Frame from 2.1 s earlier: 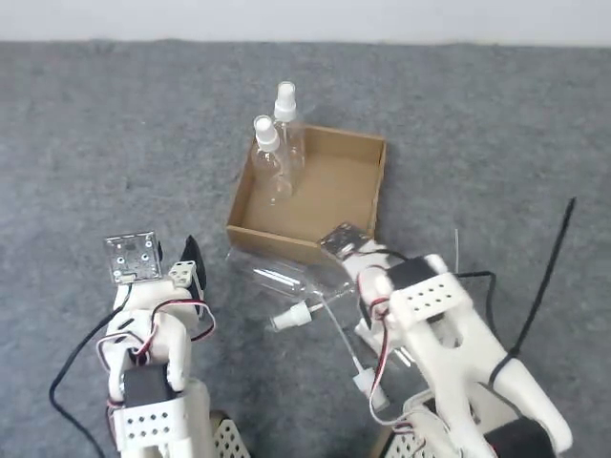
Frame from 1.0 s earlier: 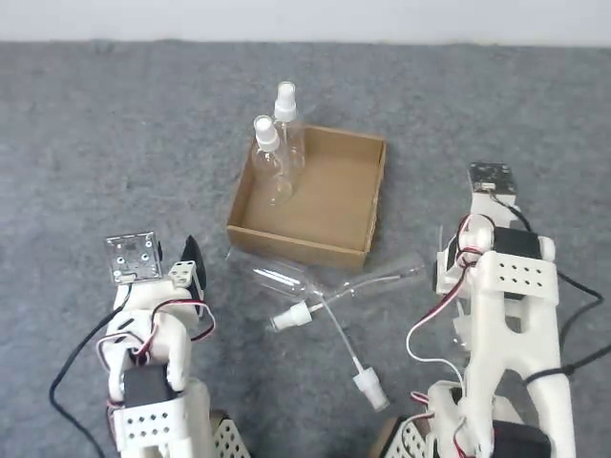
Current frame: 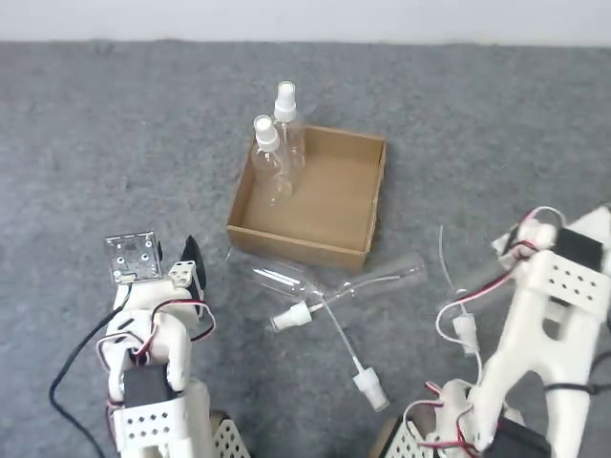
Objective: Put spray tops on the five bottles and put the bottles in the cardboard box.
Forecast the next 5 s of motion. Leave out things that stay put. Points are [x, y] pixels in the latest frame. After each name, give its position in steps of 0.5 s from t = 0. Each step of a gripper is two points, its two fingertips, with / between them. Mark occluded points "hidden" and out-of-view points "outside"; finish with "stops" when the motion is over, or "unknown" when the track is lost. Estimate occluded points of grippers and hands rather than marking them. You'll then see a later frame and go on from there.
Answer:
clear plastic bottle: [497, 282] [533, 286] [498, 304] [463, 304] [459, 303] [489, 298] [490, 303] [493, 307] [493, 307] hidden hidden
white spray top with tube: [456, 295] [456, 295] [448, 301] [413, 310] stops
right gripper: [498, 262]/[512, 298] [536, 267]/[543, 303] [500, 285]/[510, 322] [460, 284]/[479, 316] [456, 283]/[475, 316] [490, 278]/[502, 315] [487, 281]/[500, 323] [502, 275]/[517, 324] [474, 282]/[512, 313] [475, 296]/[525, 302] [472, 307]/[522, 305]

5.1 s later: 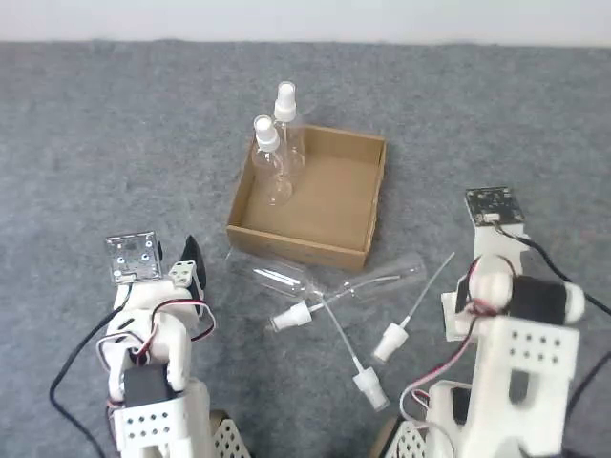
right gripper: [472, 309]/[521, 305] [478, 313]/[527, 298] [485, 333]/[518, 295] [495, 330]/[522, 292] [501, 328]/[526, 294] [507, 322]/[534, 295] [508, 310]/[542, 292] [503, 304]/[538, 290] [502, 305]/[538, 291] [498, 310]/[533, 296] [492, 316]/[528, 303]

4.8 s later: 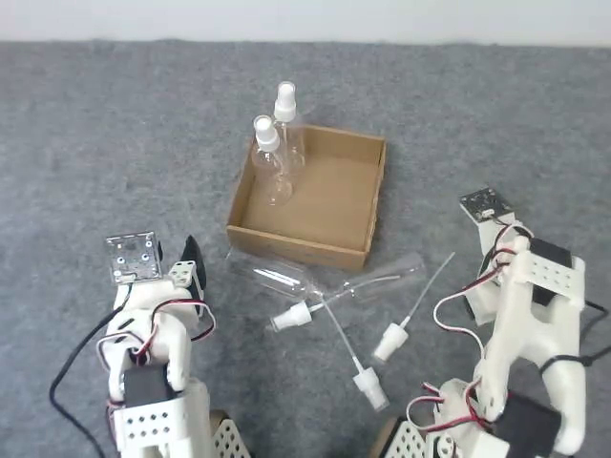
clear plastic bottle: hidden hidden hidden hidden hidden [431, 251] [399, 243] [378, 240] [441, 233] [502, 234] [517, 236]
left gripper: [158, 240]/[190, 236] [158, 240]/[190, 236] [158, 240]/[190, 236] [158, 240]/[190, 236] [158, 240]/[190, 236] [158, 240]/[190, 236] [158, 240]/[190, 236] [158, 240]/[190, 236] [165, 237]/[198, 233] [232, 243]/[264, 256] [297, 282]/[314, 308]
right gripper: [494, 316]/[529, 302] [491, 317]/[527, 304] [497, 304]/[535, 293] [489, 286]/[531, 274] [463, 270]/[509, 256] [410, 257]/[458, 240] [372, 247]/[420, 226] [349, 241]/[401, 220] [410, 218]/[464, 211] [477, 207]/[532, 220] [495, 206]/[548, 224]

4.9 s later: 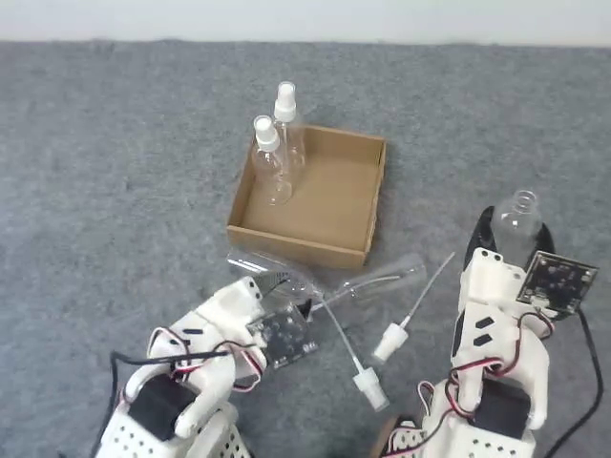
clear plastic bottle: [515, 236] [529, 238] [543, 240] [558, 242] [569, 244] stops
left gripper: [290, 276]/[311, 301] [323, 307]/[327, 336] [323, 320]/[324, 349] [324, 333]/[321, 362] [324, 343]/[319, 371] [320, 339]/[317, 368] [317, 336]/[315, 365] [315, 330]/[314, 358] [316, 321]/[315, 350] [316, 321]/[312, 349] [309, 324]/[304, 352]
right gripper: [492, 206]/[544, 223] [508, 207]/[561, 228] [524, 208]/[576, 232] [539, 210]/[591, 236] [552, 211]/[602, 239] stops

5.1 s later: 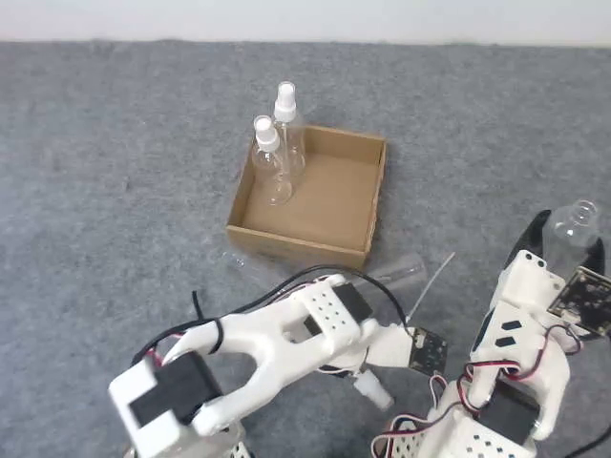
clear plastic bottle: [567, 242] [567, 242] [560, 241] [553, 239] stops
clear plastic bottle: [269, 277] [266, 277] [248, 281] [229, 286] [215, 290] [212, 292] stops
white spray top with tube: [343, 362] [322, 356] [312, 355] [302, 354] [294, 372] [296, 390] [296, 393] [298, 404] [301, 415] [303, 424] hidden
left gripper: [307, 324]/[303, 353] [286, 322]/[287, 350] [264, 318]/[272, 345] [242, 313]/[257, 339] [238, 316]/[254, 342] [280, 340]/[287, 368] [297, 355]/[301, 384] [289, 355]/[294, 384] [288, 356]/[293, 385] [298, 359]/[302, 388] [314, 387]/[316, 416]
right gripper: [549, 210]/[600, 238] [549, 210]/[600, 238] [541, 209]/[592, 235] [533, 208]/[585, 232] stops

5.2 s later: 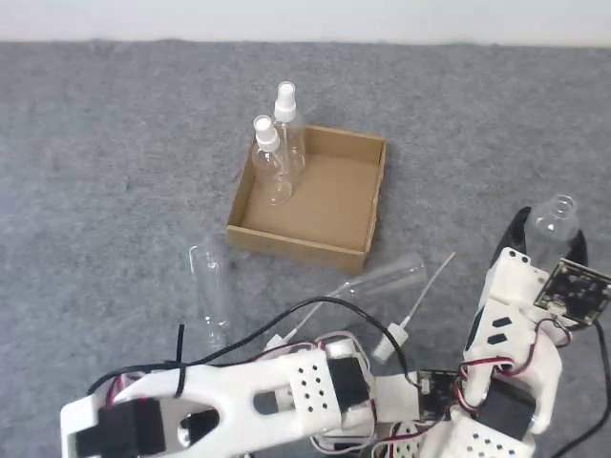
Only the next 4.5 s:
clear plastic bottle: [211, 293] [211, 293] [211, 293] [211, 293] [211, 293] [209, 293] [197, 293] [186, 293] hidden [131, 299]
white spray top with tube: [301, 325] [301, 325] [301, 325] [301, 325] [301, 325] [299, 323] [292, 313] [285, 303] stops
left gripper: [321, 401]/[323, 429] [322, 396]/[324, 425] [312, 381]/[315, 410] [302, 368]/[305, 398] [284, 354]/[288, 391] [246, 315]/[275, 345] [212, 291]/[246, 308] [179, 266]/[218, 271] [146, 264]/[188, 257] [181, 276]/[222, 268]
right gripper: [528, 207]/[580, 230] [531, 207]/[582, 231] [537, 208]/[588, 232] [541, 208]/[593, 233] [541, 208]/[593, 233] [541, 208]/[592, 233] [538, 207]/[590, 231] [535, 207]/[587, 230] [531, 206]/[583, 228] [527, 205]/[578, 226]

